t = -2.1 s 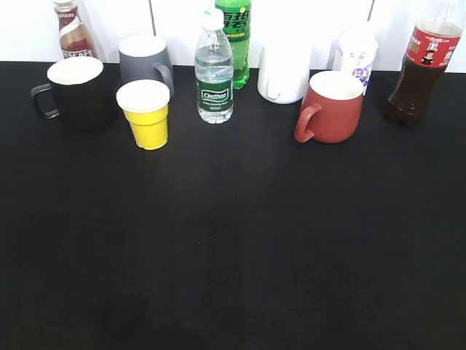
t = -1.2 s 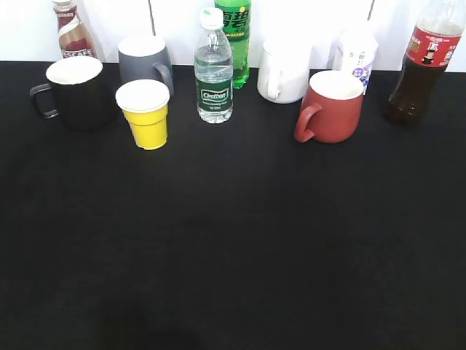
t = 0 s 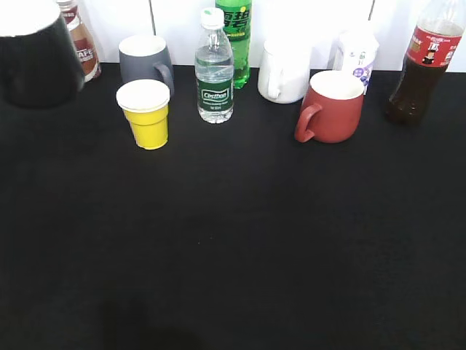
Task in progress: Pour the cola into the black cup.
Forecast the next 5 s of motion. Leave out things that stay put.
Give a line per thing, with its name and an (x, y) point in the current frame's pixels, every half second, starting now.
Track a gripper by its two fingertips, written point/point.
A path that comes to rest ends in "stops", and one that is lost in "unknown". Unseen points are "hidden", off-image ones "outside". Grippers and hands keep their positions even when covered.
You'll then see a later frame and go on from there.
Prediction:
black mug with white interior: (31, 48) (80, 84) (89, 92) (96, 100) (104, 109) (113, 119) (122, 130) (129, 139) stops
cola bottle with red label: (427, 57) (427, 57) (427, 57) (436, 34) (446, 11) (369, 23) (293, 35) (232, 44) (232, 42) (232, 42) (253, 26)
robot's left gripper: outside (45, 63)/(50, 64) (45, 63)/(50, 64) (54, 76)/(59, 77) (66, 74)/(71, 75) (100, 100)/(104, 102) stops
robot's right gripper: outside outside (419, 86)/(463, 87) (397, 79)/(424, 78) (408, 11)/(436, 6) (232, 88)/(248, 58) (263, 59)/(271, 26) (266, 35)/(269, 0) (266, 29)/outside (266, 28)/outside (262, 40)/(271, 5)

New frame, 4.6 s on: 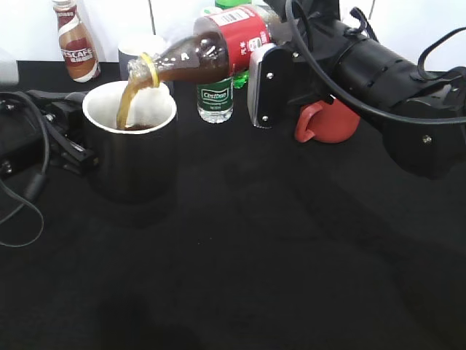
black mug with white interior: (130, 140) (130, 140) (55, 90) (40, 80) (66, 89) (78, 94) stops
cola bottle with red label: (232, 42) (261, 20) (328, 27) (375, 32) (383, 33) (398, 37) (422, 45) (418, 51) (414, 57) stops
robot's left gripper: (98, 102)/(103, 104) (99, 102)/(103, 104) (42, 67)/(47, 68) outside (48, 84)/(51, 84) (11, 119)/(32, 118) outside/(4, 119) outside/(4, 113) outside outside outside
robot's right gripper: (266, 28)/outside (257, 42)/(274, 9) (281, 54)/(310, 46) (339, 46)/(370, 43) (339, 46)/(371, 42) (407, 26)/(439, 27) (394, 66)/(418, 65) (385, 82)/(421, 82) (425, 206)/outside outside outside

